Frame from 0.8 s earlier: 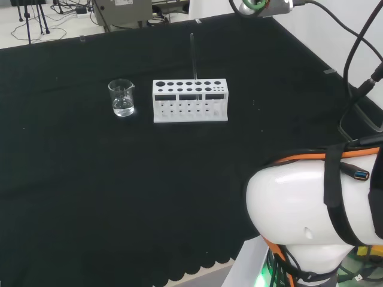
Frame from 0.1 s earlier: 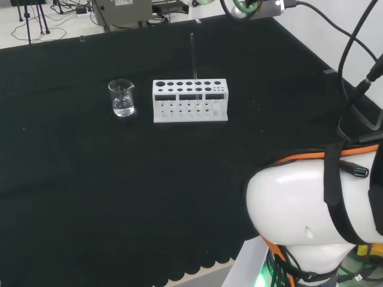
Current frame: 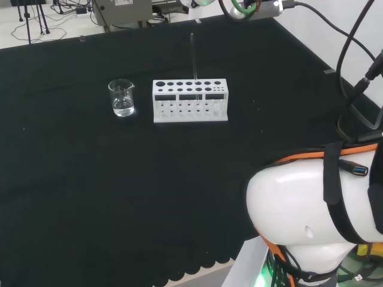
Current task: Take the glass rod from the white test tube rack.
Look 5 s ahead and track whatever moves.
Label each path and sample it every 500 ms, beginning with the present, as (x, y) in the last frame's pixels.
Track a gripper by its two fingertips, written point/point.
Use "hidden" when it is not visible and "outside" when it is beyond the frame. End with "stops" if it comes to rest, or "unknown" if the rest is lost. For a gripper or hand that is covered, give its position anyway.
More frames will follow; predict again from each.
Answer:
robot gripper: (194, 5)/(184, 2) (192, 8)/(183, 5) (190, 10)/(181, 7) (192, 8)/(184, 5) (195, 10)/(187, 7) (194, 19)/(188, 16) (192, 29)/(186, 25) (190, 38)/(184, 35) (187, 46)/(181, 43) (188, 52)/(182, 50) (192, 51)/(186, 49)

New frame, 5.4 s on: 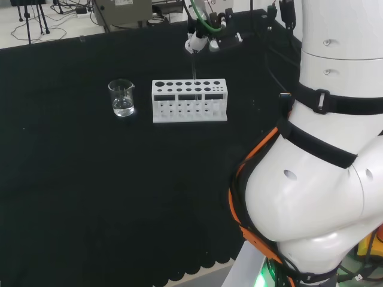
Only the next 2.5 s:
glass rod: (194, 72) (194, 72) (195, 72) (192, 57) (189, 42) (187, 30)
robot gripper: (194, 51)/(189, 48) (194, 52)/(188, 50) (197, 52)/(190, 51) (193, 41)/(187, 40) (190, 30)/(183, 28) (187, 22)/(180, 19)

